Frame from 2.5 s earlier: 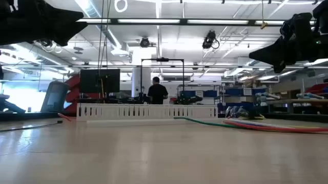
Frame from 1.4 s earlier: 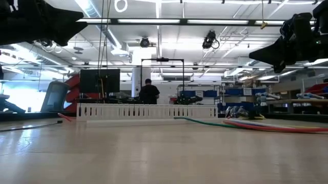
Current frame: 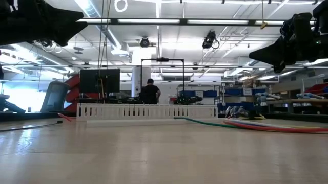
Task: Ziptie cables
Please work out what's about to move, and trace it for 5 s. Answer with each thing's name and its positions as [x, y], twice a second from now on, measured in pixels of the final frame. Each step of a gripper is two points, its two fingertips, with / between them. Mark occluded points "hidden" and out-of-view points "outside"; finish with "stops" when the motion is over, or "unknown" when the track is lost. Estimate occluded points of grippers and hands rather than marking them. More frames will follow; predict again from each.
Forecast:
robot's left gripper: [88, 25]/[84, 16] [88, 25]/[84, 16] [88, 23]/[84, 14] [91, 42]/[86, 34] [90, 64]/[87, 55] [91, 82]/[94, 75] [78, 95]/[90, 85] [62, 107]/[76, 98] [51, 118]/[67, 114] [49, 125]/[63, 125] [51, 125]/[58, 126]

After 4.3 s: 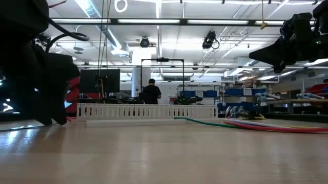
black zip tie: [29, 128] [29, 128] [30, 127] [31, 127] [39, 114] [52, 111] [71, 114] [92, 110] [106, 108] [117, 108] [125, 106]
robot's left gripper: [48, 126]/[63, 125] [50, 125]/[59, 125] [54, 126]/[56, 126] [56, 124]/[57, 124] [77, 104]/[77, 104] [105, 82]/[105, 82] [133, 78]/[133, 78] [144, 75]/[144, 75] [146, 71]/[146, 71] [153, 64]/[153, 64] [169, 63]/[169, 63]
robot's right gripper: [250, 55]/[250, 55] [250, 55]/[250, 55] [250, 55]/[250, 55] [250, 55]/[250, 55] [250, 55]/[250, 55] [250, 55]/[250, 55] [250, 55]/[250, 55] [250, 55]/[250, 55] [250, 50]/[250, 50] [245, 72]/[245, 72] [220, 83]/[220, 83]

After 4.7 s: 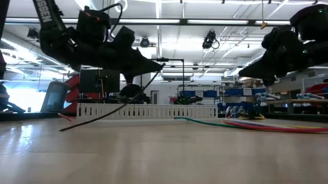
black zip tie: [121, 107] [128, 105] [135, 102] [132, 94] [130, 95] [125, 95] [125, 94] [128, 95] [130, 95] [132, 97] [135, 100]
robot's left gripper: [164, 67]/[164, 67] [169, 57]/[169, 57] [169, 57]/[169, 57] [169, 54]/[169, 54] [168, 55]/[168, 55] [168, 56]/[168, 56] [168, 55]/[168, 55] [168, 55]/[168, 55] [172, 51]/[172, 51] [171, 55]/[171, 54] [170, 54]/[171, 50]
robot's right gripper: [239, 74]/[239, 74] [203, 84]/[203, 84] [168, 81]/[169, 82] [158, 70]/[160, 72] [158, 74]/[159, 76] [158, 73]/[159, 75] [159, 75]/[160, 77] [158, 68]/[158, 70] [157, 63]/[158, 65] [158, 66]/[158, 66] [158, 68]/[158, 68]

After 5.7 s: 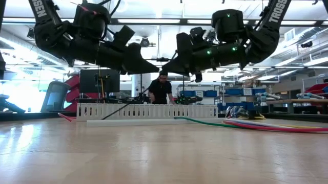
black zip tie: [143, 92] [134, 86] [133, 86] [133, 87] [137, 89] [142, 88] [143, 90] [144, 90] [147, 88] [152, 85] [157, 82]
robot's left gripper: [155, 71]/[159, 71] [152, 69]/[157, 71] [150, 69]/[154, 71] [155, 70]/[158, 71] [155, 67]/[157, 68] [156, 68]/[157, 68] [156, 68]/[157, 68] [157, 68]/[158, 69] [157, 68]/[158, 68] [158, 72]/[158, 72] [159, 77]/[159, 77]
robot's right gripper: [162, 66]/[162, 66] [155, 58]/[155, 58] [156, 58]/[156, 58] [156, 59]/[156, 59] [157, 61]/[157, 61] [156, 60]/[156, 60] [155, 59]/[155, 59] [155, 59]/[155, 59] [154, 58]/[154, 58] [154, 61]/[154, 61] [160, 65]/[163, 67]

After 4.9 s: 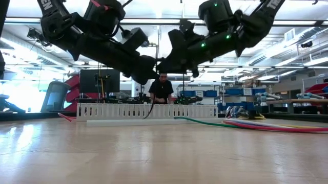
black zip tie: [156, 83] [163, 78] [158, 79] [156, 79] [154, 78] [153, 78] [156, 77] [166, 77] [176, 81] [186, 84] [176, 79]
robot's left gripper: [159, 77]/[159, 77] [165, 67]/[165, 67] [157, 61]/[157, 61] [161, 66]/[161, 66] [158, 58]/[158, 58] [151, 62]/[151, 62] [157, 57]/[157, 57] [160, 57]/[160, 57] [167, 65]/[167, 64] [167, 70]/[167, 66] [165, 68]/[170, 65]
robot's right gripper: [158, 67]/[160, 69] [173, 66]/[175, 68] [172, 67]/[173, 69] [165, 70]/[166, 73] [165, 70]/[166, 73] [156, 46]/[157, 50] [152, 42]/[151, 44] [152, 45]/[152, 47] [154, 54]/[154, 54] [165, 60]/[165, 60] [166, 55]/[166, 55]

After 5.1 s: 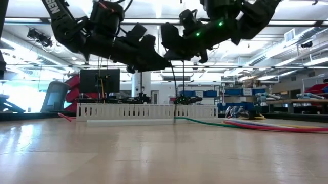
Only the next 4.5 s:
black zip tie: [174, 78] [169, 80] [167, 80] [170, 80] [165, 81] [168, 82] [164, 81] [157, 79] [156, 79] [150, 81]
robot's left gripper: [165, 69]/[171, 66] [170, 73]/[176, 73] [169, 73]/[175, 74] [167, 68]/[174, 69] [170, 68]/[172, 68] [172, 71]/[172, 71] [168, 71]/[168, 71] [165, 63]/[165, 63] [167, 53]/[167, 53] [149, 59]/[149, 59]
robot's right gripper: [164, 55]/[164, 55] [165, 49]/[165, 49] [166, 51]/[166, 51] [166, 52]/[166, 52] [165, 52]/[165, 52] [165, 54]/[165, 54] [173, 52]/[176, 53] [185, 60]/[187, 60] [188, 69]/[190, 68] [191, 78]/[193, 77]

